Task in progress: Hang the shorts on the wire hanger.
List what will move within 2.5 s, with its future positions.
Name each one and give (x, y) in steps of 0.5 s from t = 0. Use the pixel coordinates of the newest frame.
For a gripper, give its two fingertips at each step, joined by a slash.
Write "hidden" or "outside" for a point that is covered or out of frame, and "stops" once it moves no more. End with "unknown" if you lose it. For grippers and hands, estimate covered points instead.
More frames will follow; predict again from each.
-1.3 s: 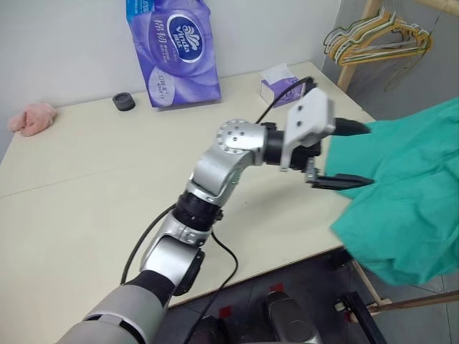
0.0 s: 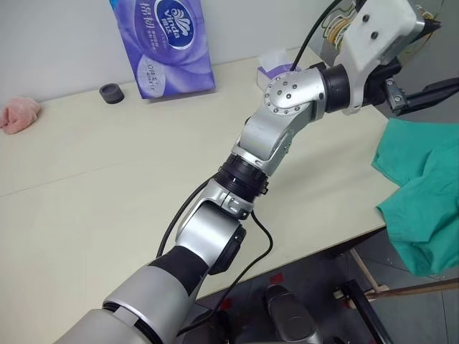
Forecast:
green shorts: (432, 191) (432, 191) (432, 191) (437, 201) (443, 212) (447, 231)
left gripper: (442, 25)/(458, 83) (441, 26)/(458, 84) (445, 26)/(458, 86) (341, 75)/(366, 113) (237, 123)/(274, 140) (153, 161)/(196, 161)

